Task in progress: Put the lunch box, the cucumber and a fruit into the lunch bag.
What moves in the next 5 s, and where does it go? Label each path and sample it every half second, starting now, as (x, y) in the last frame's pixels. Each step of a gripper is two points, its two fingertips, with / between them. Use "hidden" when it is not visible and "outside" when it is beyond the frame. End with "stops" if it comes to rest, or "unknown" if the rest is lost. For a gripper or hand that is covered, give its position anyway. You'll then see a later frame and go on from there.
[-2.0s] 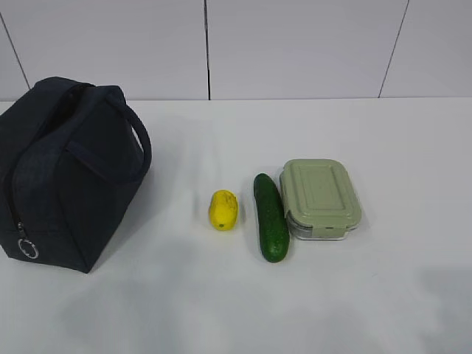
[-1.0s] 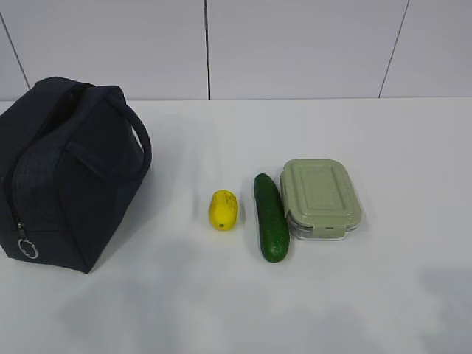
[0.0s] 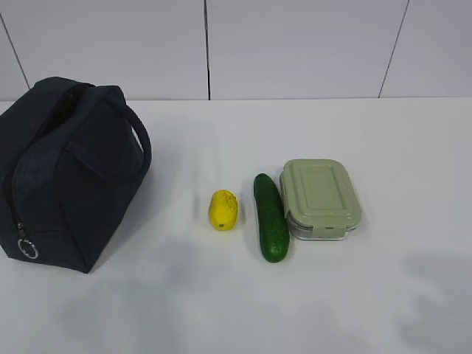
robot's right gripper: outside (469, 293)/outside (350, 187)/(367, 202) (371, 163)/(386, 179) (380, 185)/(394, 197) (362, 185)/(378, 203) (344, 180)/(360, 196) (330, 199)/(348, 213) (328, 191)/(344, 205) (313, 195)/(330, 209) (314, 197)/(329, 209)

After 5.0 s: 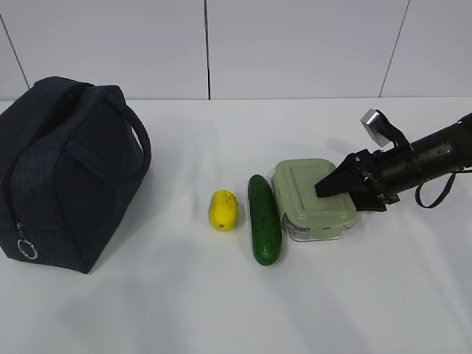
navy lunch bag: (72, 174) (72, 174) (72, 174) (72, 174) (72, 174) (70, 174) (60, 172) (55, 158) (53, 144) stops
green-lidded lunch box: (314, 198) (308, 200) (304, 202) (304, 204) (304, 204) (304, 204) (304, 204) (304, 204) (304, 204) (303, 199) (303, 193)
green cucumber: (264, 220) (259, 222) (254, 223) (251, 224) (251, 224) (251, 224) (251, 224) (251, 224) (251, 224) stops
robot's left gripper: outside outside outside outside outside outside/(0, 149) outside outside (19, 127)/(19, 127) stops
robot's right gripper: (314, 197)/(329, 209) (315, 199)/(327, 209) (316, 198)/(326, 207) (316, 197)/(326, 206) (316, 197)/(326, 206) (316, 198)/(326, 206) (316, 198)/(326, 206) (316, 198)/(326, 206) (316, 198)/(326, 207) (316, 197)/(325, 205) (315, 186)/(325, 196)

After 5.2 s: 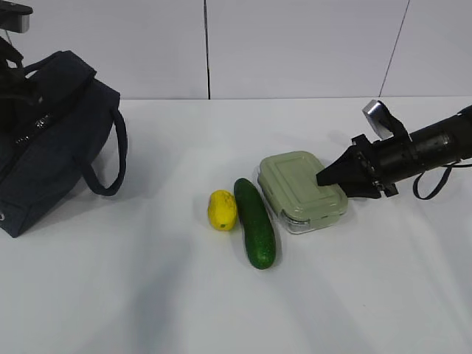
navy lunch bag: (52, 143) (52, 143) (52, 143) (66, 146) (89, 150) (105, 154) (108, 157) (114, 159) (122, 159) (130, 160) (132, 162)
green-lidded lunch box: (302, 192) (301, 171) (286, 144) (259, 129) (233, 121) (216, 122) (215, 140) (202, 150) (181, 155) (160, 160) (150, 166)
yellow lemon: (222, 210) (222, 210) (222, 210) (222, 210) (222, 210) (222, 210) (222, 210) (225, 210) (230, 209) (236, 208) (237, 208)
robot's left gripper: (19, 126)/(19, 126) (19, 126)/(19, 126) (19, 126)/(19, 126) (27, 130)/(27, 130) (81, 137)/(81, 137) (108, 136)/(108, 136) (129, 132)/(129, 132) (137, 133)/(137, 133) (144, 134)/(144, 134) (147, 132)/(147, 132) (157, 147)/(157, 147)
robot's right gripper: (314, 184)/(324, 194) (312, 172)/(322, 183) (304, 137)/(314, 149) (256, 112)/(266, 125) (232, 108)/(243, 121) (225, 110)/(235, 123) (225, 133)/(235, 145) (209, 139)/(220, 150) (189, 122)/(200, 135) (159, 155)/(171, 168) (154, 157)/(167, 169)

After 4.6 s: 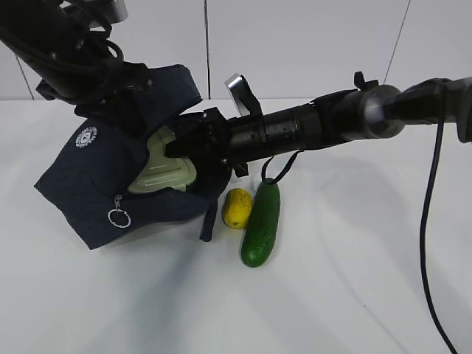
green-lidded lunch box: (156, 161) (149, 168) (149, 170) (142, 179) (141, 182) (139, 185) stops
green cucumber: (261, 223) (261, 223) (261, 223) (261, 223) (261, 222) (261, 222) (260, 222) (260, 222) (267, 211) (273, 200) (263, 154)
robot's left gripper: (148, 132)/(148, 132) (157, 147)/(157, 147) (159, 150)/(159, 150) (159, 151)/(159, 151) (159, 151)/(159, 151) (148, 155)/(148, 155) (144, 158)/(144, 158) stops
robot's right gripper: (159, 158)/(170, 170) (153, 158)/(167, 169) (154, 162)/(169, 172) (165, 160)/(180, 172) (239, 110)/(250, 127) (282, 150)/(305, 157) (248, 173)/(275, 178) (250, 191)/(277, 197) (250, 204)/(275, 209) (257, 185)/(275, 188) (246, 127)/(264, 128)

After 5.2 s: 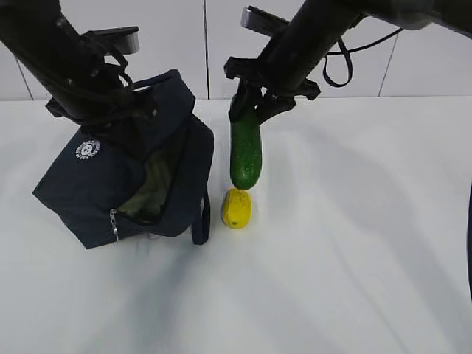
navy lunch bag: (128, 162) (136, 156) stops
green-lidded lunch box: (139, 185) (146, 175) stops
green cucumber: (246, 145) (192, 152) (164, 156) (161, 161) (159, 162) (157, 162) stops
robot's left gripper: (145, 155)/(145, 155) (157, 134)/(157, 134) (156, 135)/(156, 135) (156, 136)/(156, 136) (156, 136)/(156, 136) (156, 136)/(156, 136) (152, 136)/(152, 136) stops
robot's right gripper: (229, 122)/(246, 125) (178, 128)/(192, 135) (151, 131)/(163, 141) (136, 125)/(157, 149) (172, 117)/(190, 141) (221, 52)/(243, 71) outside outside outside outside outside

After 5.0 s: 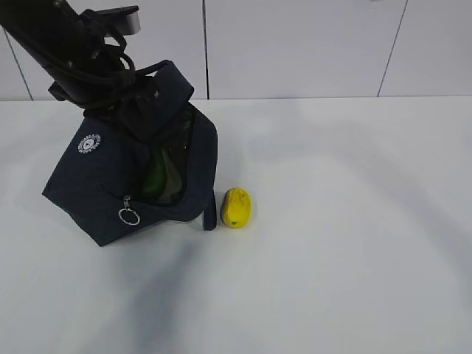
yellow lemon: (236, 208) (236, 208) (236, 208) (236, 208) (236, 208) (233, 209) (228, 203) (212, 170) (197, 143) (181, 144) (176, 146)
robot's right gripper: outside (300, 138)/(333, 131) (258, 165)/(290, 163) (241, 196)/(271, 199) (232, 211)/(260, 217) (214, 207)/(240, 215) (215, 212)/(231, 217) (212, 172)/(228, 175) (182, 144)/(197, 148) (165, 152)/(183, 160) (161, 145)/(183, 154)

